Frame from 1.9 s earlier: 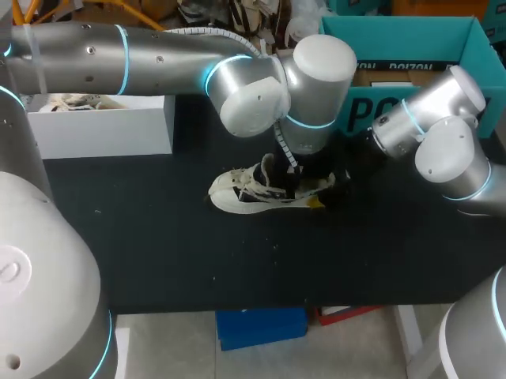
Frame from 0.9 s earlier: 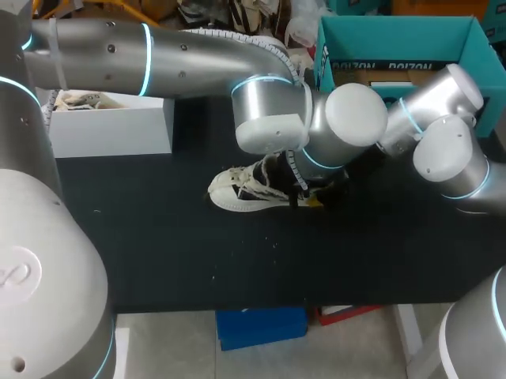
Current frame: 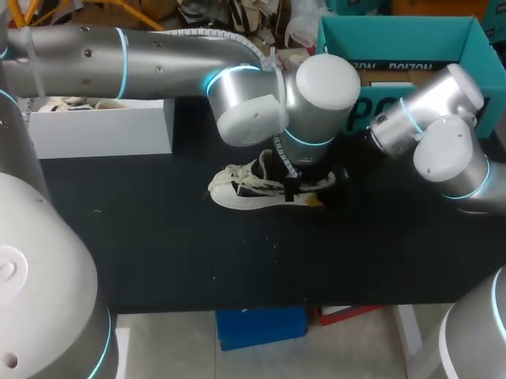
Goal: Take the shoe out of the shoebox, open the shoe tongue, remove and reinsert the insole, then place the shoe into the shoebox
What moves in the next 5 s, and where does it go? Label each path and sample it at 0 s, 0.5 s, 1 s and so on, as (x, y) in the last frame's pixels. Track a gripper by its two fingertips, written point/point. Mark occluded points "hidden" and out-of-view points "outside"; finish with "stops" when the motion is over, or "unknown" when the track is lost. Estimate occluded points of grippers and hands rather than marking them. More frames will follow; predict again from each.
blue and white insole: hidden hidden (278, 182) (279, 183) (280, 183) (281, 181) (283, 178) (299, 160) (315, 137) (328, 116) (333, 117)
robot's left gripper: (279, 192)/(279, 193) (284, 186)/(284, 187) (279, 178)/(279, 179) (288, 179)/(288, 183) (300, 164)/(299, 188) (309, 165)/(308, 181) (314, 173)/(313, 177) (327, 152)/(327, 156) (353, 110)/(354, 113) (344, 96)/(345, 99) (346, 94)/(348, 97)

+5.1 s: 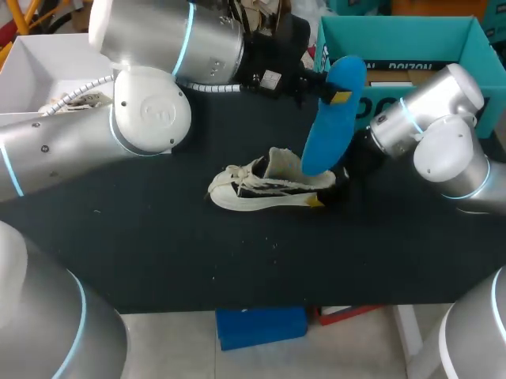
blue and white insole: (334, 117) (333, 105) (319, 106) (302, 110) (295, 112) stops
robot's left gripper: (348, 92)/(349, 95) (340, 77)/(341, 79) (326, 75)/(327, 76) (308, 81)/(309, 83) (299, 82)/(299, 84) stops
robot's right gripper: (306, 204)/(304, 182) (306, 204)/(304, 182) (306, 204)/(304, 182) (306, 204)/(304, 182) (306, 204)/(304, 182) (314, 204)/(312, 178) (321, 204)/(318, 174) (319, 199)/(314, 169) (316, 198)/(311, 168) (313, 198)/(308, 168) (312, 195)/(307, 167)

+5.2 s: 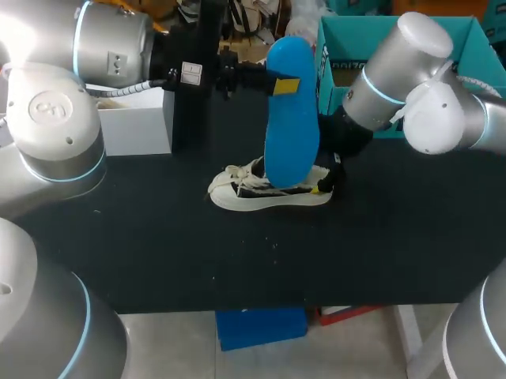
black and white canvas sneaker: (272, 185) (272, 185) (272, 185) (272, 185) (272, 185) (272, 185) (272, 185) (272, 185) (272, 185) (272, 185) (275, 168)
robot's right gripper: (313, 194)/(308, 165) (312, 195)/(308, 167) (311, 201)/(308, 174) (312, 203)/(309, 176) (321, 194)/(317, 165) (317, 180)/(312, 150) (305, 176)/(297, 145) (291, 177)/(280, 147) (286, 175)/(277, 154) (280, 164)/(280, 162) (280, 158)/(280, 156)

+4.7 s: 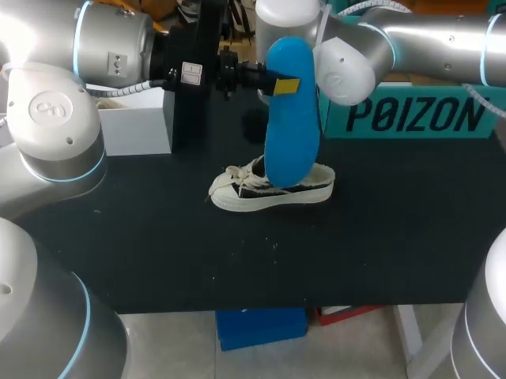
black and white canvas sneaker: (272, 185) (277, 156) (284, 153) (287, 154) (284, 157) (284, 167) (287, 172) stops
robot's right gripper: (280, 164)/(280, 162) (284, 142)/(284, 141) (293, 136)/(293, 134) (295, 141)/(296, 140) (293, 145)/(295, 145) (291, 159)/(293, 159) (296, 164)/(298, 163) (292, 157)/(304, 157) (294, 127)/(329, 136) (302, 121)/(333, 134) (307, 114)/(332, 133)

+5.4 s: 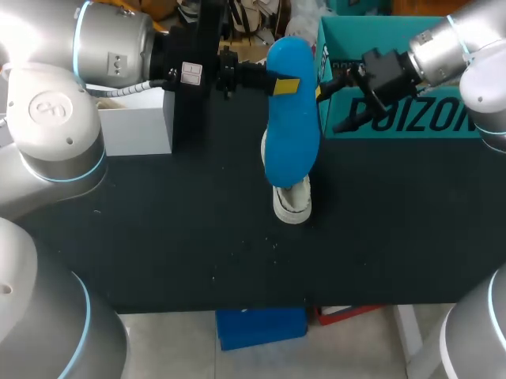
blue and white insole: (293, 113) (293, 113) (293, 114) (296, 120) (299, 126) (302, 135) (302, 146) (303, 151) (298, 163) (295, 162) (297, 150)
robot's left gripper: (298, 82)/(298, 85) (298, 82)/(298, 85) (298, 83)/(298, 85) (307, 112)/(307, 116) (311, 119)/(311, 124) (316, 138)/(316, 143) (317, 165)/(315, 169) (319, 170)/(318, 173) (312, 183)/(311, 186) (305, 188)/(304, 190) (307, 174)/(305, 177)
robot's right gripper: (310, 105)/(330, 129) (320, 101)/(330, 131) (323, 100)/(327, 133) stops

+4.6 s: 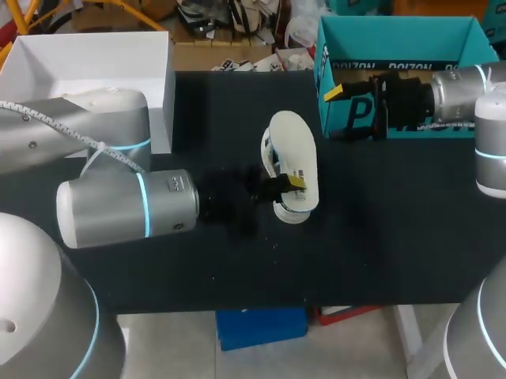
blue and white insole: (295, 160) (297, 147) (300, 137) (301, 132) stops
robot's left gripper: (304, 186)/(303, 189) (307, 172)/(306, 175) (310, 160)/(309, 163) (312, 155)/(311, 157) (313, 155)/(311, 157) (313, 155)/(311, 157) (313, 155)/(311, 157) (314, 154)/(310, 159) (313, 153)/(297, 179) (295, 142)/(284, 178) (284, 128)/(279, 169)
robot's right gripper: (324, 101)/(327, 133) (324, 101)/(327, 133) (324, 101)/(327, 133) (324, 101)/(327, 133) (313, 113)/(314, 144) (300, 117)/(302, 149) (292, 129)/(294, 153) (291, 142)/(291, 145) stops

